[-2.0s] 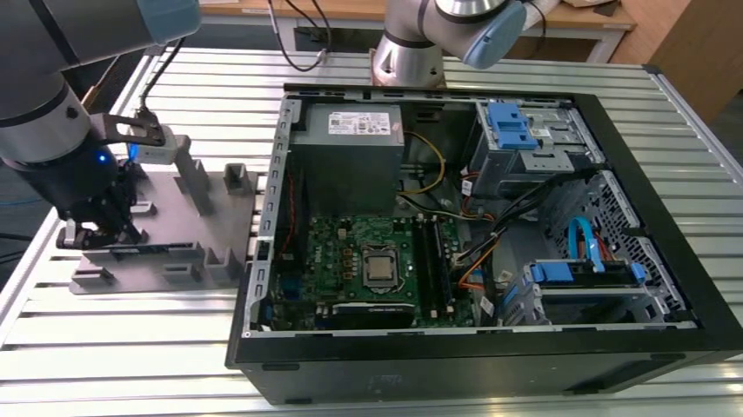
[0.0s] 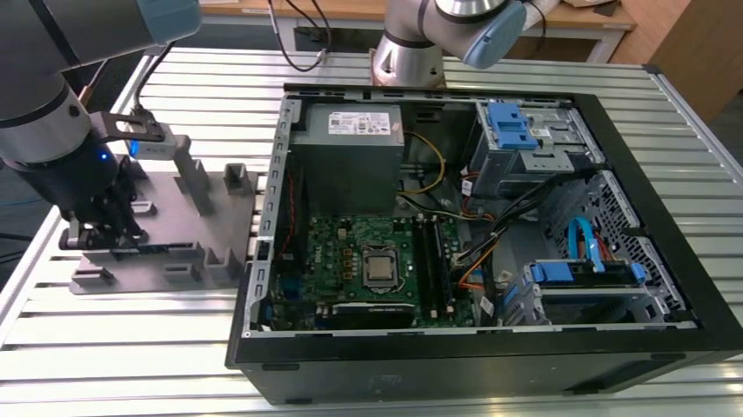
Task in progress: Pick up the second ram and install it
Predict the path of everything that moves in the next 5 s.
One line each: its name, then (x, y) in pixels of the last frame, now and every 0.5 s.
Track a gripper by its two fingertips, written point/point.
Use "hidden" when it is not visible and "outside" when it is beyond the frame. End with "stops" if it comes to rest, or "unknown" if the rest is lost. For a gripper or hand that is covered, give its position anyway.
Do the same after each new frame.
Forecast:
gripper: (132, 238)/(130, 243) (134, 234)/(129, 247) (135, 236)/(130, 249) (138, 238)/(133, 252) (141, 241)/(136, 255) stops

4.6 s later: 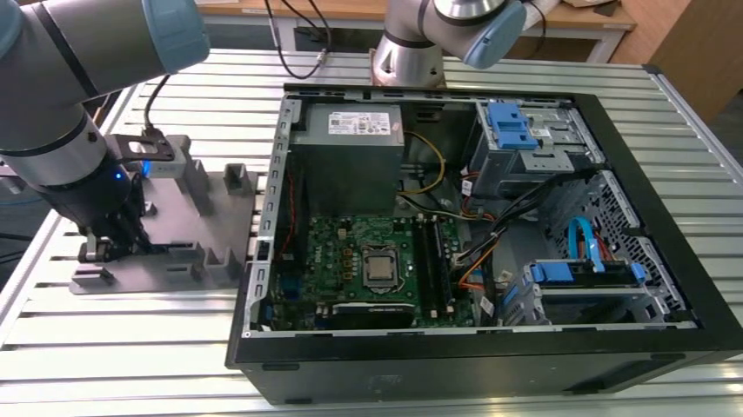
RAM stick: (142, 250) (140, 249) (139, 248) (138, 247) (137, 246) (135, 244) (134, 242) (132, 241) (131, 239) stops
gripper: (142, 249)/(141, 252) (141, 249)/(140, 251) (140, 247)/(139, 250) (139, 246)/(138, 249) (138, 245)/(137, 247) (136, 243)/(135, 245) (135, 241)/(134, 244) (134, 240)/(133, 242) (132, 238)/(131, 241) stops

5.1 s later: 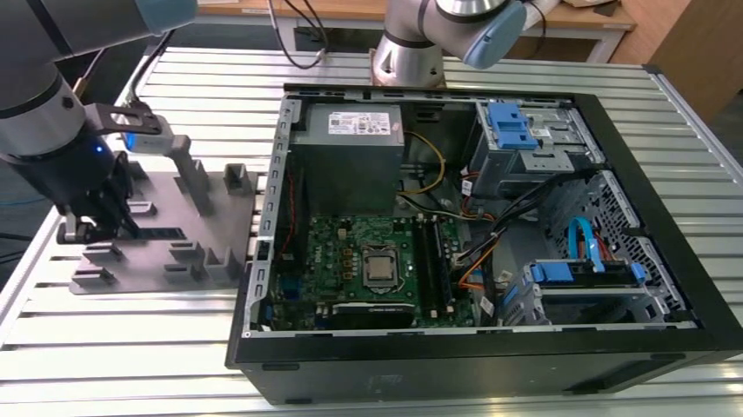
RAM stick: (128, 235) (127, 234) (125, 232) (123, 230) (122, 228) (120, 226) (118, 224) (117, 221) (115, 219) (113, 216) (111, 214)
gripper: (129, 234)/(128, 237) (128, 233)/(127, 235) (127, 231)/(126, 234) (125, 229)/(124, 232) (123, 227)/(122, 230) (122, 225)/(121, 227) (120, 223)/(119, 225) (118, 221)/(117, 223) (117, 219)/(115, 221) (114, 216)/(113, 218) (112, 213)/(111, 216)

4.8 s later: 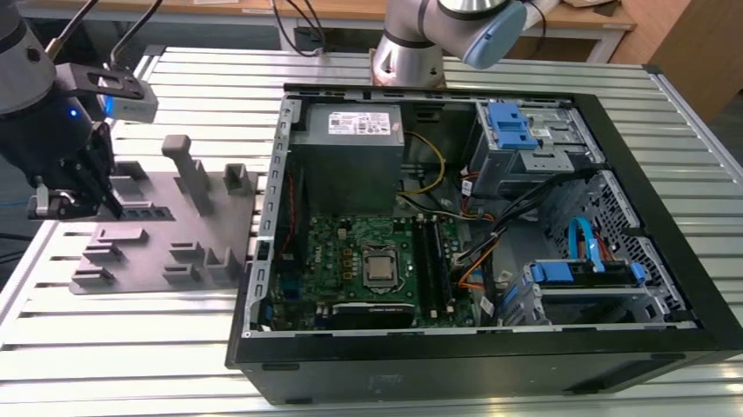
RAM stick: (111, 215) (110, 212) (107, 209) (105, 207) (104, 204) (102, 202) (99, 199) (97, 196) (95, 194) stops
gripper: (113, 214)/(112, 217) (111, 211)/(110, 214) (109, 209)/(107, 211) (107, 206)/(106, 209) (105, 204)/(104, 207) (103, 201)/(101, 204) (100, 198)/(99, 201) (98, 195)/(96, 198) (96, 193)/(94, 196) (94, 190)/(92, 193) (92, 188)/(91, 191)

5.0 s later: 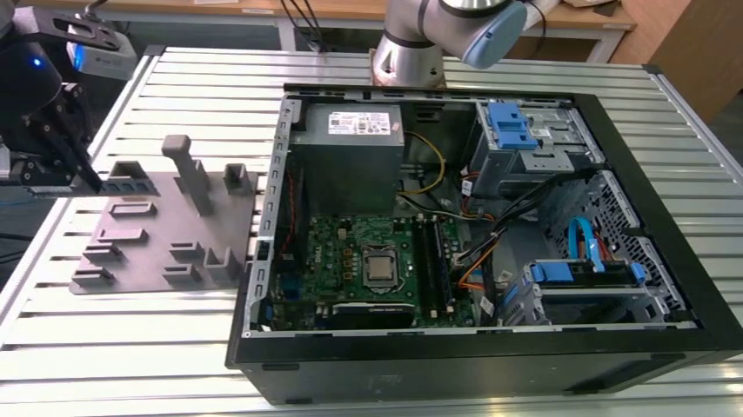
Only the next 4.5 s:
RAM stick: (92, 189) (89, 186) (88, 184) (87, 183) (83, 178) (80, 174) (72, 164) (64, 152) (56, 141) (48, 130)
gripper: (92, 188)/(91, 191) (90, 185)/(88, 188) (88, 183)/(86, 186) (88, 183)/(86, 186) (87, 182)/(86, 185) (83, 176)/(82, 179) (73, 162)/(72, 165) (64, 149)/(62, 152) (57, 140)/(56, 143) (50, 130)/(48, 133)

